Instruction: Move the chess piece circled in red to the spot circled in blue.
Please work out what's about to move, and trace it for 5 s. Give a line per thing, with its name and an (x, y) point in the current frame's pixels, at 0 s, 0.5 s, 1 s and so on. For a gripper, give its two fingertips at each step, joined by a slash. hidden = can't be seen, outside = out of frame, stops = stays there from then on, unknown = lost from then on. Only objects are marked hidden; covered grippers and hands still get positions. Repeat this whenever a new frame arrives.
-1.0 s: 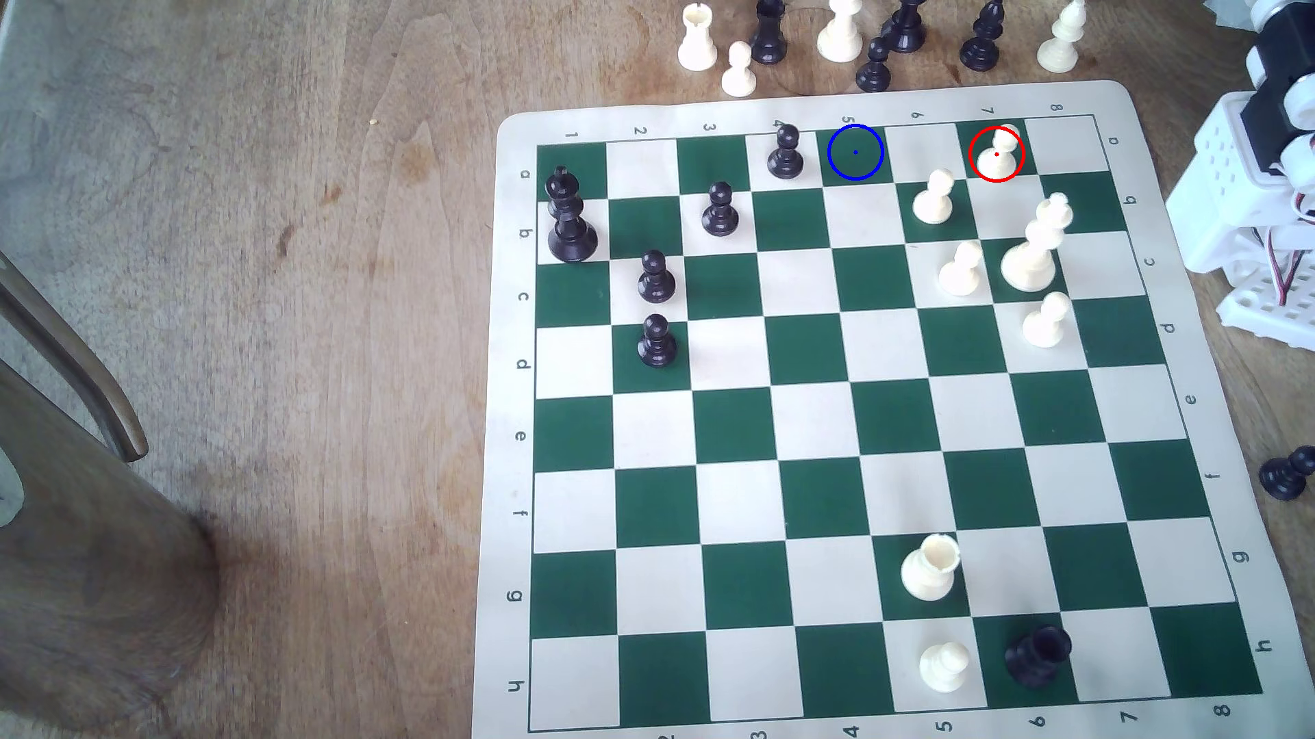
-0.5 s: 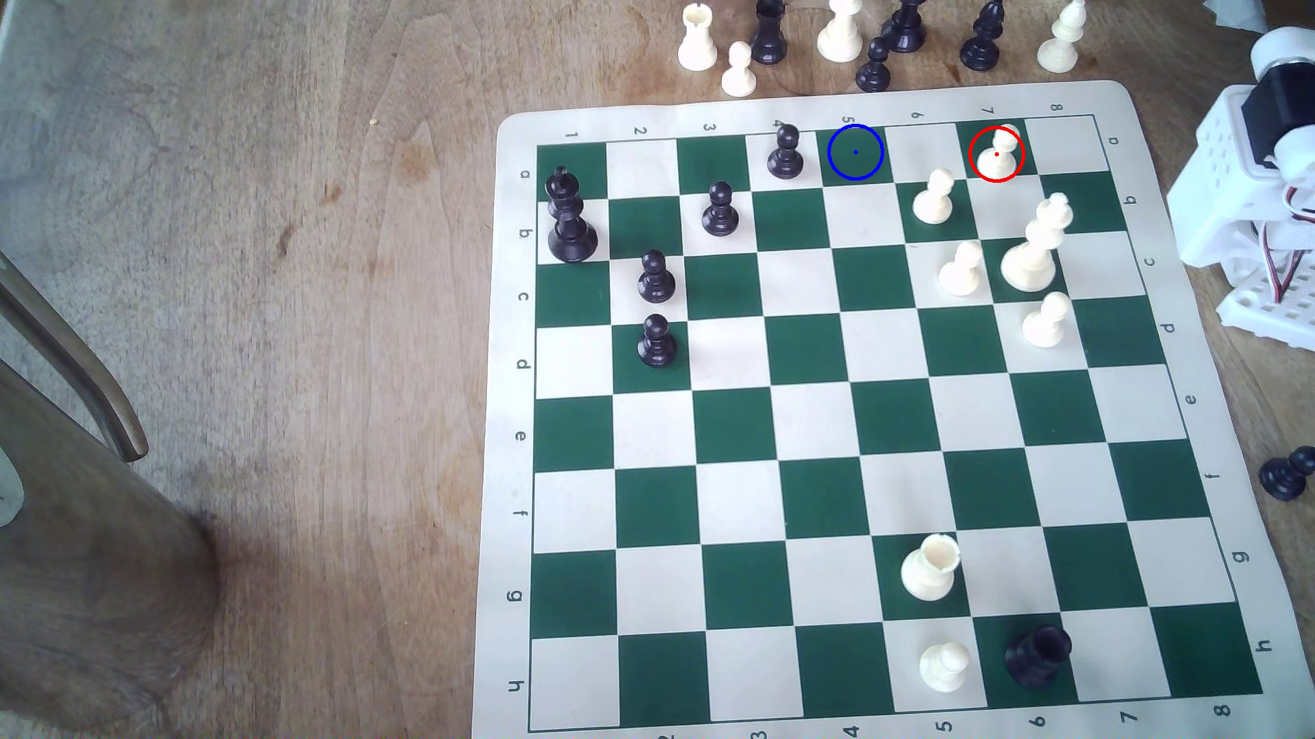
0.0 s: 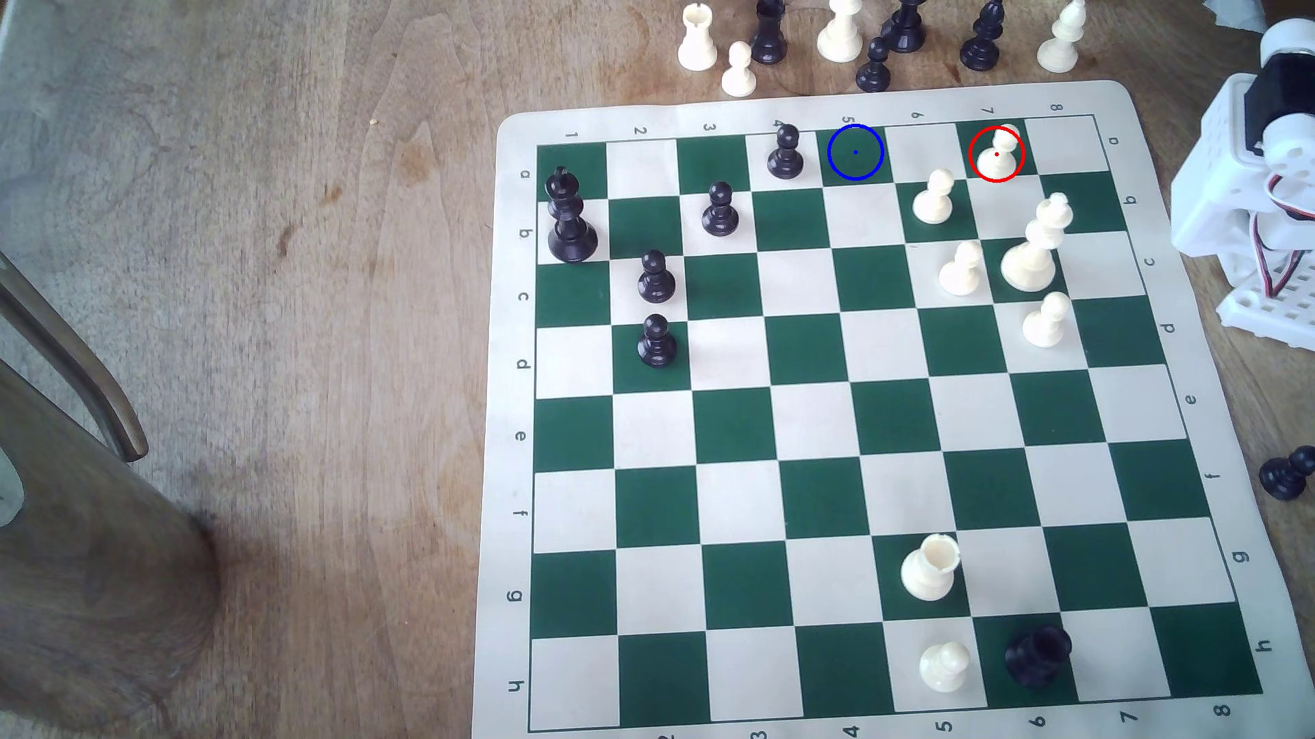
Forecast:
white pawn: (999, 154) (999, 154) (999, 154) (999, 154) (999, 154) (999, 154) (999, 154) (999, 154) (999, 154) (999, 141) (978, 101)
gripper: outside outside (1052, 6)/(1055, 2) (1048, 137)/(1060, 115) (1014, 138)/(1026, 120) (1000, 138)/(1012, 118) (998, 152)/(1011, 133) (990, 161)/(1001, 143) (988, 156)/(996, 145) (995, 163)/(1000, 155) (978, 84)/(983, 76)

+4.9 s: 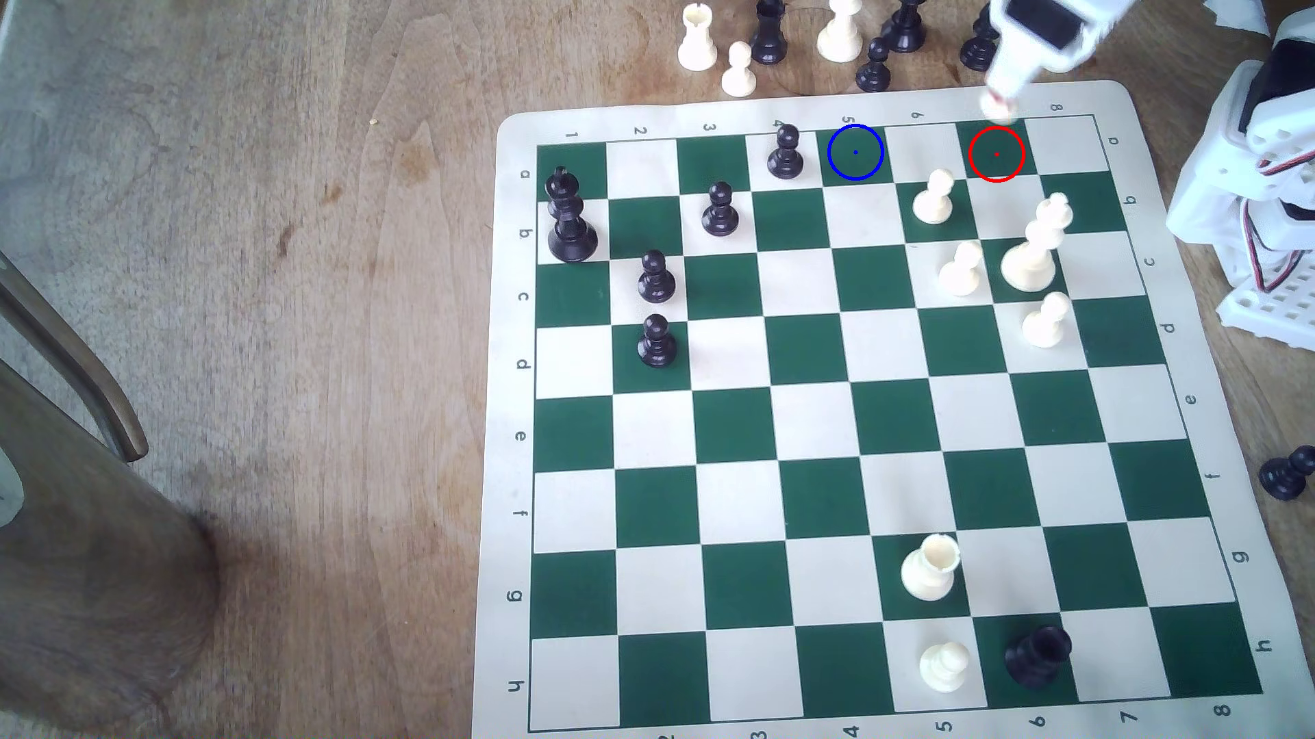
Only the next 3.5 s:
white pawn: (999, 99) (898, 111) (859, 125) (863, 144) (863, 142) (868, 145) (860, 143) (851, 140)
gripper: (992, 103)/(998, 95) (892, 117)/(896, 108) (852, 132)/(856, 123) (851, 151)/(856, 143) (845, 150)/(850, 142) (860, 158)/(864, 149) (837, 147)/(841, 139) (835, 145)/(840, 137)

